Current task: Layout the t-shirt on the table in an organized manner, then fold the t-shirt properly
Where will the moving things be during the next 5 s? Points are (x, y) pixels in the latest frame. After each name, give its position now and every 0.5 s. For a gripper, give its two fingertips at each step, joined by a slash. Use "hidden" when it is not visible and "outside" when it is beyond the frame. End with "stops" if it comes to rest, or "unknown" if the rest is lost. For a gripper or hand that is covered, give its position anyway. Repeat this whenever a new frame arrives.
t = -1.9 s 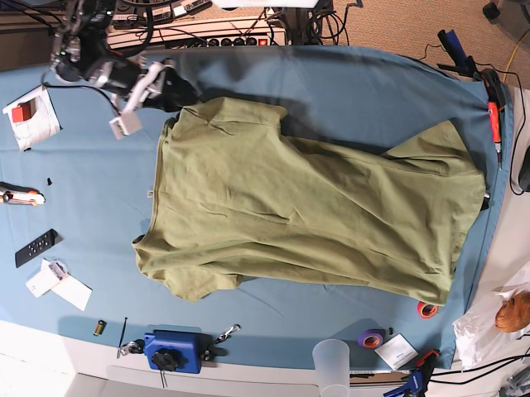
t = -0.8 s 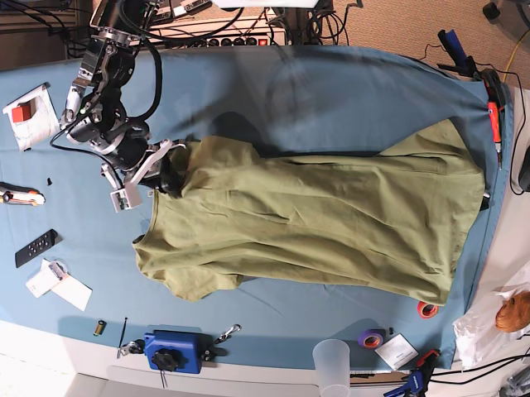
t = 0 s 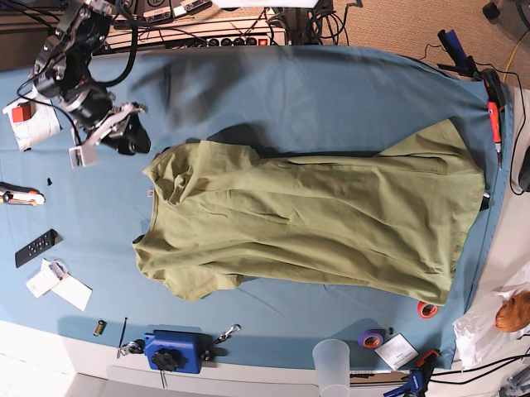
robot's left gripper: outside outside outside outside outside outside (492, 156)/(481, 156) (470, 176)/(456, 173) (480, 188)/(466, 179) (474, 199)/(458, 185) (454, 187)/(443, 171)
robot's right gripper: (151, 143)/(139, 146) (192, 130)/(184, 131) (223, 128)/(214, 131) (242, 137)/(235, 139) (231, 172)/(223, 173) (223, 173)/(222, 173) (191, 171)/(190, 171) (189, 165)/(188, 166) stops

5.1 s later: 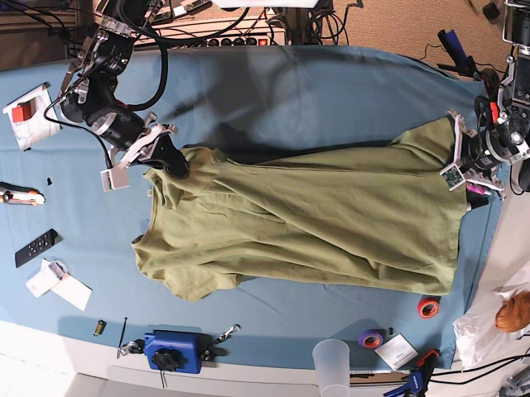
olive green t-shirt: (303, 213) (302, 233) (312, 243) (299, 216) (305, 180) (303, 172) (305, 171) (308, 187) (308, 196) (305, 202) (305, 205)
robot's left gripper: (450, 180)/(448, 178) (476, 245)/(475, 244) (512, 243)/(511, 243) (493, 170)/(492, 170) (490, 103)/(488, 102) (482, 93)/(481, 93) (496, 105)/(495, 105) (501, 149)/(500, 149) (503, 181)/(502, 181) (477, 193)/(476, 193) (479, 196)/(475, 196)
robot's right gripper: (187, 165)/(186, 165) (171, 223)/(169, 223) (160, 243)/(159, 244) (147, 172)/(146, 172) (163, 107)/(162, 108) (165, 84)/(164, 85) (168, 84)/(167, 84) (173, 111)/(172, 111) (190, 147)/(189, 148) (191, 177)/(190, 177) (190, 196)/(189, 196)

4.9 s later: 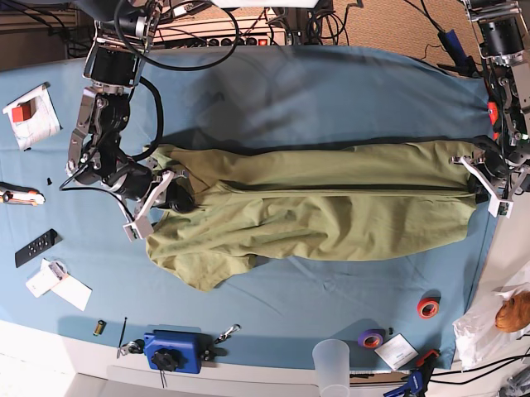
olive green t-shirt: (305, 205) (305, 205) (305, 204) (305, 204) (305, 204) (305, 204) (305, 204) (305, 204) (305, 204) (301, 201) (297, 195)
red-handled screwdriver: (495, 131) (495, 131) (495, 131) (495, 131) (495, 131) (495, 131) hidden hidden hidden hidden (478, 146)
robot's left gripper: (477, 196)/(476, 196) (494, 190)/(479, 191) (520, 185)/(508, 186) (487, 130)/(476, 131) (493, 139)/(481, 139) (485, 161)/(471, 153) (479, 161)/(464, 158) (466, 171)/(455, 169) (450, 159)/(449, 159) (443, 141)/(442, 140) (451, 128)/(450, 127)
robot's right gripper: (190, 198)/(189, 198) (200, 208)/(191, 211) (184, 236)/(175, 240) (141, 164)/(133, 165) (149, 142)/(142, 142) (156, 145)/(149, 145) (158, 142)/(151, 142) (175, 146)/(168, 147) (176, 159)/(175, 159) (158, 146)/(156, 146) (128, 144)/(127, 144)

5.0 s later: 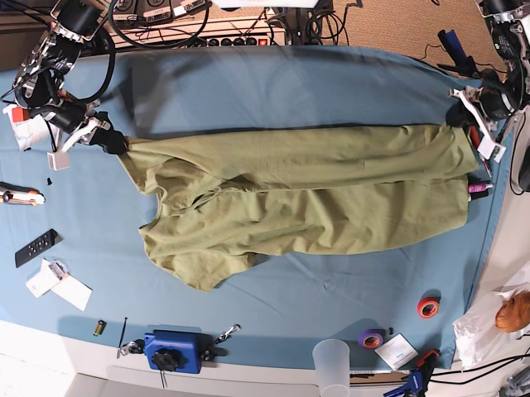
olive green t-shirt: (297, 195) (294, 191) (289, 184) (287, 178) (284, 171) (282, 164) stops
robot's left gripper: (451, 128)/(450, 127) (456, 125)/(455, 124) (463, 125)/(462, 125) (459, 106)/(458, 105) (469, 107)/(468, 107) (468, 103)/(467, 102) (473, 109)/(462, 104) (474, 115)/(462, 109) (479, 126)/(458, 117) (493, 200)/(471, 193) (495, 219)/(471, 212)
robot's right gripper: (128, 144)/(127, 144) (131, 121)/(130, 121) (111, 127)/(110, 127) (107, 112)/(106, 112) (106, 113)/(105, 113) (101, 105)/(100, 105) (101, 104)/(100, 104) (95, 107)/(92, 107) (91, 110)/(88, 109) (81, 160)/(78, 160) (80, 214)/(75, 213)

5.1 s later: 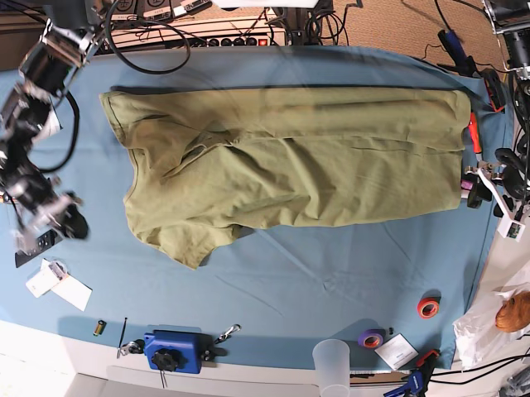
robot's left gripper: (497, 219)/(473, 212) (498, 219)/(474, 212) (496, 219)/(473, 212) (496, 219)/(472, 212) (495, 217)/(471, 209) (464, 220)/(442, 210) (443, 236)/(423, 223) (432, 216)/(414, 201) (420, 219)/(418, 219) (420, 203)/(419, 202) (410, 184)/(400, 178)
robot's right gripper: (93, 230)/(86, 230) (152, 260)/(145, 262) (183, 245)/(177, 249) (179, 246)/(178, 247) (163, 261)/(162, 261) (155, 215)/(154, 215) stops

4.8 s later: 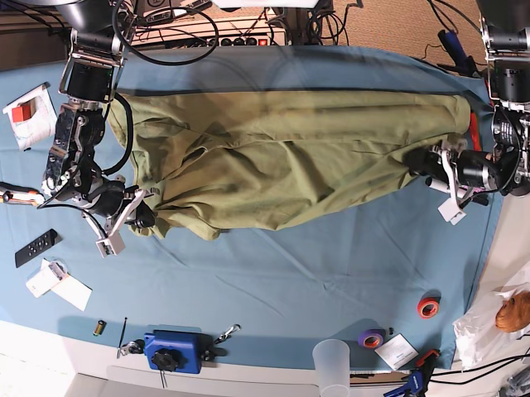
olive green t-shirt: (278, 156) (278, 156) (278, 156) (278, 156) (278, 156) (278, 156) (279, 161) (281, 168) (282, 172) stops
robot's left gripper: (412, 172)/(406, 169) (431, 223)/(421, 215) (443, 186)/(433, 181) (445, 183)/(434, 178) (440, 182)/(428, 177) (423, 180)/(422, 179) (445, 204)/(444, 204) (453, 240)/(452, 240) (454, 250)/(444, 245) (456, 220)/(445, 216) (435, 210)/(425, 205)

